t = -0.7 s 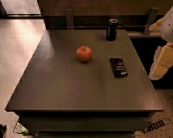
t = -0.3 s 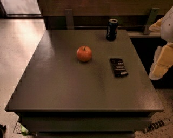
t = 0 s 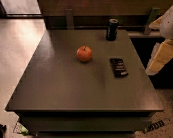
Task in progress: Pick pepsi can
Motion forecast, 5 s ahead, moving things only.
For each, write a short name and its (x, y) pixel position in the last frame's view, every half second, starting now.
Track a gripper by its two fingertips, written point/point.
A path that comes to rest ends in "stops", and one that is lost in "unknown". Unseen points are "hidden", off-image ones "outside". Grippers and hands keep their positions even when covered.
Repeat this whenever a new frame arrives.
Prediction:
robot gripper: (149, 73)/(150, 26) (135, 54)/(147, 19) (120, 41)/(141, 16) (111, 38)/(134, 21) (108, 37)/(132, 23) (108, 38)/(130, 24) (108, 38)/(129, 26) (106, 35)/(124, 24) (105, 32)/(119, 22) (104, 30)/(114, 21) (104, 29)/(112, 22)

